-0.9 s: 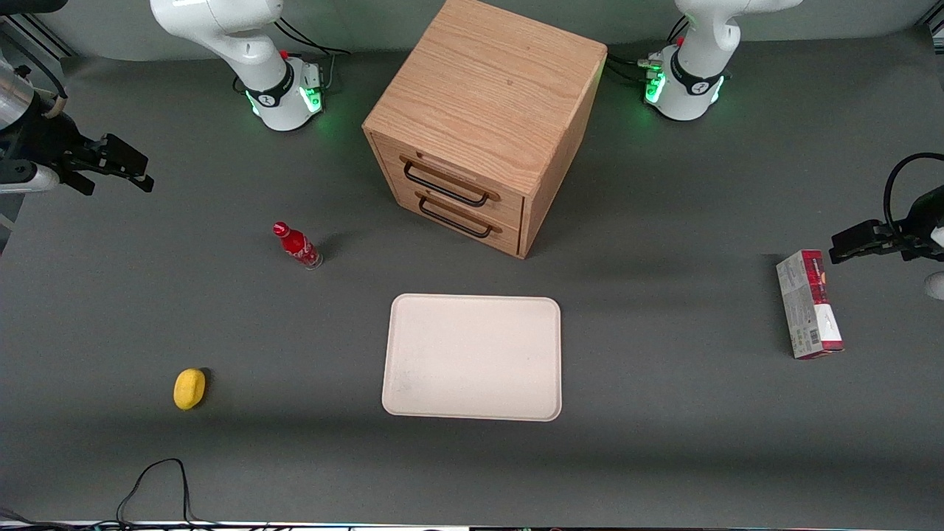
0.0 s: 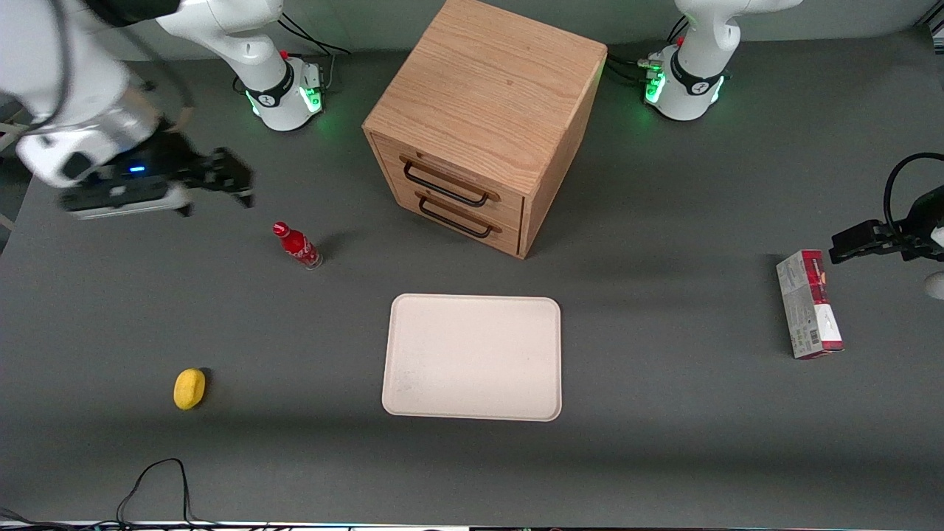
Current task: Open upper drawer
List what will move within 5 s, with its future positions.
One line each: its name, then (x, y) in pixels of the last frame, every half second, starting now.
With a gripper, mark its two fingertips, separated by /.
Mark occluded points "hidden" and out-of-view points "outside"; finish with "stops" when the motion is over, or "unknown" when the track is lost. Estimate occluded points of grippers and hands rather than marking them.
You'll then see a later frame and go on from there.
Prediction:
wooden upper drawer with black handle: (475, 137) (475, 137) (475, 137) (475, 137) (475, 137) (475, 137) (460, 163) (436, 204) (423, 226) stops
left gripper: (248, 204)/(249, 192) (398, 144)/(403, 129) (424, 157)/(417, 138) (442, 168)/(426, 149) (448, 176)/(431, 162) (454, 183)/(437, 174) (440, 212)/(423, 204) (415, 253)/(397, 244) (361, 266)/(347, 257) (275, 247)/(269, 238) (189, 229)/(190, 220)

